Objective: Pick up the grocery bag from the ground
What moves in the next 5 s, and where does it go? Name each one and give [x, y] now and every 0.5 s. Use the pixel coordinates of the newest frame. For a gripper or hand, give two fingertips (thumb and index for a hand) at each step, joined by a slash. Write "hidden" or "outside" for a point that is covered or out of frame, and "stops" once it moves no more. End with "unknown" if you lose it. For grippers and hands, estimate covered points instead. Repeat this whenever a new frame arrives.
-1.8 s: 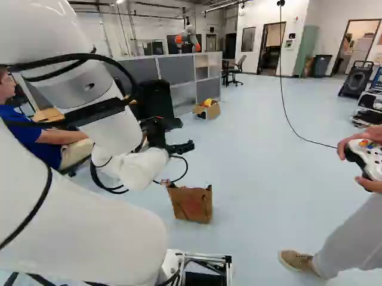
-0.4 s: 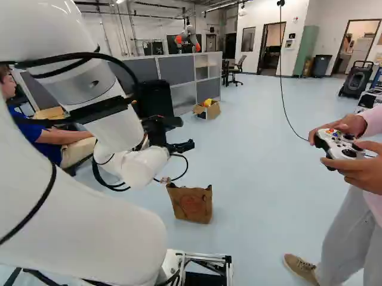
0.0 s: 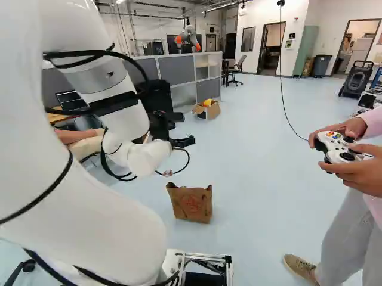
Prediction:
human hand on the left: [349, 136]/[312, 148] [350, 141]/[313, 151] [350, 142]/[315, 154] [355, 145]/[319, 157] [360, 147]/[323, 160] [361, 146]/[325, 161] [362, 146]/[326, 161] [355, 143]/[327, 161] [349, 142]/[326, 160] [343, 142]/[323, 159] [337, 141]/[323, 159]
human hand on the right: [349, 147]/[318, 164] [350, 151]/[320, 170] [352, 151]/[322, 172] [355, 162]/[328, 176] [358, 170]/[332, 179] [359, 170]/[334, 179] [360, 169]/[335, 179] [362, 163]/[336, 178] [362, 158]/[333, 175] [359, 157]/[331, 173] [360, 156]/[331, 172]
robot's right gripper: [167, 137]/[193, 137] [171, 131]/[195, 131] [176, 142]/[197, 142] [176, 154]/[195, 154] [177, 164]/[196, 165] [178, 173]/[196, 170] [181, 184]/[195, 172] [184, 192]/[192, 176] [185, 198]/[192, 183] [187, 196]/[191, 188] [189, 192]/[189, 192]

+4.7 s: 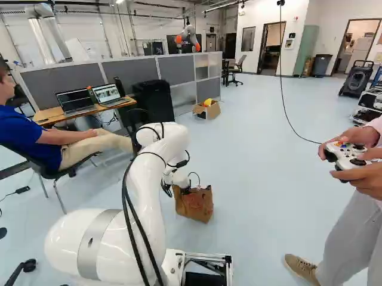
brown paper grocery bag: [193, 203] [193, 200] [193, 197] [192, 194] [192, 187] [190, 181] [190, 174] [189, 167] [189, 160] [188, 159] [186, 157]
human hand on the left: [339, 141]/[322, 160] [336, 140]/[323, 159] [333, 139]/[324, 159] [331, 138]/[325, 159] [331, 138]/[327, 157] [331, 135]/[327, 153] [330, 134]/[327, 154] [329, 136]/[326, 157] [330, 137]/[321, 158] [327, 133]/[315, 159] [321, 138]/[318, 163]
human hand on the right: [358, 157]/[330, 173] [362, 156]/[332, 172] [365, 154]/[334, 171] [368, 153]/[337, 170] [372, 154]/[339, 169] [372, 150]/[339, 165] [374, 150]/[341, 166] [374, 153]/[340, 170] [371, 154]/[338, 172] [368, 149]/[334, 168] [358, 140]/[327, 164]
robot's right gripper: [188, 194]/[190, 190] [189, 192]/[189, 192] [189, 187]/[189, 186] [188, 181]/[188, 180] [187, 174]/[188, 174] [187, 167]/[187, 167] [186, 159]/[186, 159] [185, 151]/[185, 151] [184, 144]/[184, 143] stops

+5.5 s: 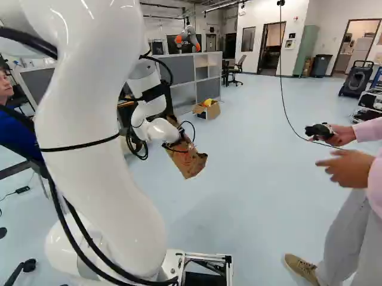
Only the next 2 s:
human hand on the left: [323, 126]/[309, 141] [302, 120]/[302, 132] [293, 118]/[280, 129] [308, 126]/[295, 139] [318, 133]/[306, 147]
human hand on the right: [331, 153]/[316, 163] outside outside [351, 201]/[337, 215] [328, 140]/[310, 154]

